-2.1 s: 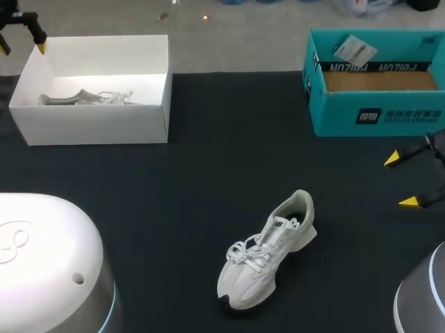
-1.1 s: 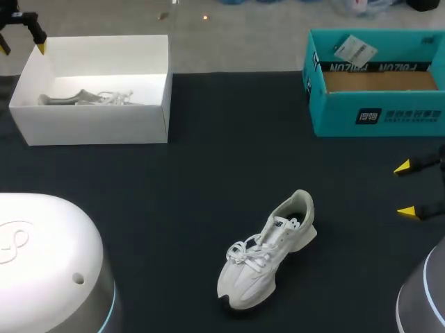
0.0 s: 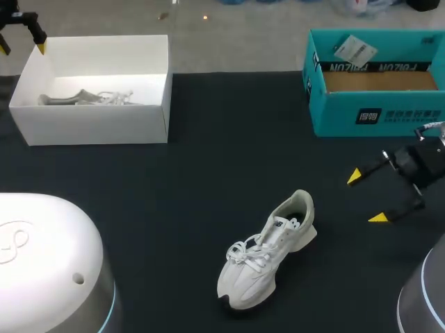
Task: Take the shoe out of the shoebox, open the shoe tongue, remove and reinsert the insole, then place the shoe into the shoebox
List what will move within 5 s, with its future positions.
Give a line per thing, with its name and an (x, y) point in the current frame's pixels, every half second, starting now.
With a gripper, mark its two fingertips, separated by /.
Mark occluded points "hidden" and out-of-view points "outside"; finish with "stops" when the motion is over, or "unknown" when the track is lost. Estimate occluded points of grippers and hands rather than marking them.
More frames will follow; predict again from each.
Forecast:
white sneaker: (267, 253) (267, 253) (267, 253) (267, 253) (265, 255) (264, 256) (262, 257) (259, 252) (257, 246) (255, 242) (254, 239)
blue and black insole: (268, 257) (268, 257) (268, 257) (268, 257) (265, 260) (264, 261) (263, 262) (260, 256) (258, 250) (256, 246) (254, 242)
robot's right gripper: (369, 220)/(351, 187) (346, 212)/(322, 185) (327, 218)/(302, 195) (316, 227)/(292, 205) (311, 234)/(287, 213) (305, 235)/(281, 213) (304, 242)/(278, 222) (301, 241)/(279, 220) (304, 240)/(288, 216) (301, 242)/(289, 216) (301, 243)/(294, 215)

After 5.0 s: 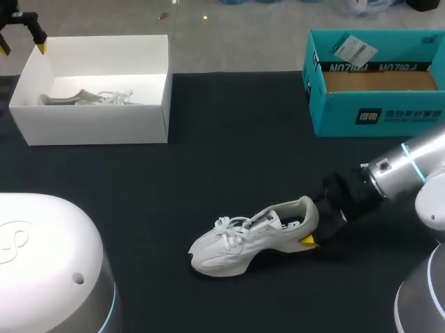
robot's left gripper: (43, 52)/(10, 53) (43, 52)/(10, 53) (43, 52)/(10, 53) (43, 52)/(10, 53) (43, 52)/(10, 53) (43, 52)/(10, 53) (43, 52)/(10, 54) (69, 56)/(32, 65) (84, 70)/(54, 87) (115, 73)/(97, 96) (134, 95)/(137, 122)
robot's right gripper: (301, 243)/(294, 215) (294, 249)/(292, 221) (294, 255)/(296, 227) stops

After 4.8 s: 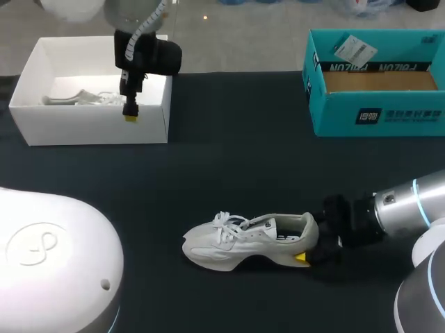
robot's left gripper: (136, 92)/(130, 119) (128, 94)/(142, 118) (126, 94)/(146, 116) (131, 111)/(162, 131) (159, 149)/(197, 159) (182, 164)/(216, 178) (194, 149)/(232, 158) (212, 186)/(252, 188) (220, 202)/(260, 203) (235, 213)/(274, 216) (247, 223)/(286, 226)

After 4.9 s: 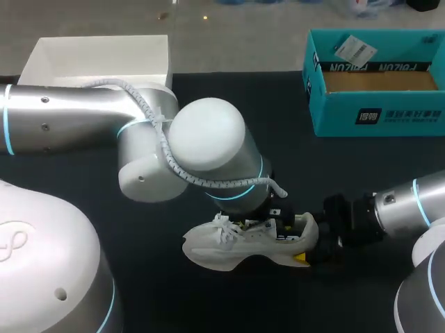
robot's left gripper: (246, 221)/(285, 224) (239, 228)/(278, 230) (240, 227)/(278, 231) (237, 229)/(274, 234) (229, 224)/(268, 230) (240, 227)/(256, 226) (238, 219)/(240, 219) (203, 225)/(204, 225) (184, 242)/(186, 242) (189, 236)/(216, 231) (209, 213)/(242, 219)

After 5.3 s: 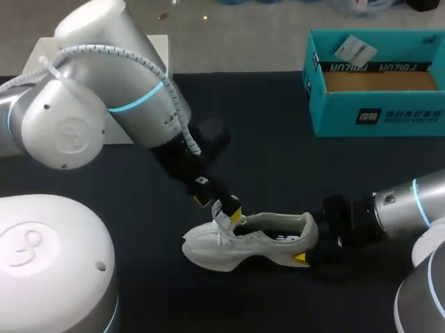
robot's left gripper: (208, 204)/(236, 219) (226, 193)/(235, 214) (248, 205)/(248, 206) (263, 205)/(263, 205) (271, 226)/(271, 227) (277, 234)/(277, 234) (267, 246)/(267, 247) (267, 248)/(267, 257) (266, 248)/(265, 255) (266, 250)/(266, 251) (264, 240)/(264, 242)

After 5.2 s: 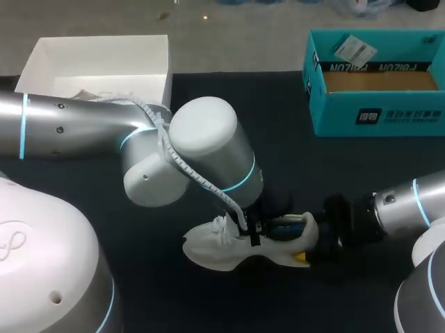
blue and black insole: (252, 239) (253, 230) (259, 223) (272, 221) (270, 225) (270, 225) (272, 223) (282, 206) (295, 173) (300, 154) (305, 136)
robot's left gripper: (264, 233)/(264, 235) (259, 220)/(260, 222) (269, 217)/(269, 218) (287, 213)/(287, 214) (272, 216)/(272, 228) (274, 220)/(275, 229) (279, 225)/(279, 228) (286, 201)/(287, 203) (299, 162)/(299, 165) (298, 142)/(297, 144) (302, 130)/(302, 132)

